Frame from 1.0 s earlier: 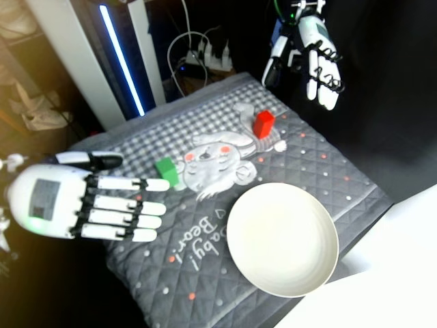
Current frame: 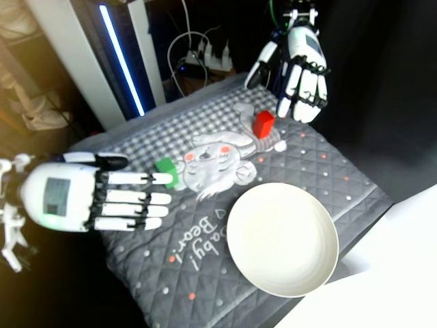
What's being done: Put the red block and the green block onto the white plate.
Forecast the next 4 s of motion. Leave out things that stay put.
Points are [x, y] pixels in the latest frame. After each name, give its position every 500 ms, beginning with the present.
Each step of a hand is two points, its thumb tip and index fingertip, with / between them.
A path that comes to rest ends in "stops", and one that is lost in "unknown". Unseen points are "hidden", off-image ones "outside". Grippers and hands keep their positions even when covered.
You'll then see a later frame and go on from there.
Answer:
red block: [264, 124] [264, 124] [264, 124] [263, 124] [261, 120] [260, 121] [269, 145] [295, 200] [311, 232]
green block: [167, 172] [167, 172] [167, 172] [167, 172] [167, 170] [171, 171] [186, 180] hidden hidden
left robot hand: [127, 162]/[171, 178] [153, 148]/[199, 148] [158, 154]/[205, 161] [161, 159]/[202, 168] [161, 164]/[192, 169] [163, 166]/[193, 172] [187, 177]/[223, 187] [234, 185]/[292, 209] [262, 189]/[334, 222]
right robot hand: [247, 87]/[281, 116] [248, 96]/[284, 125] [243, 105]/[278, 140] [248, 112]/[269, 142] [250, 115]/[258, 135] [250, 118]/[256, 136] [257, 133]/[268, 152] [264, 163]/[312, 199] [268, 180]/[339, 227]

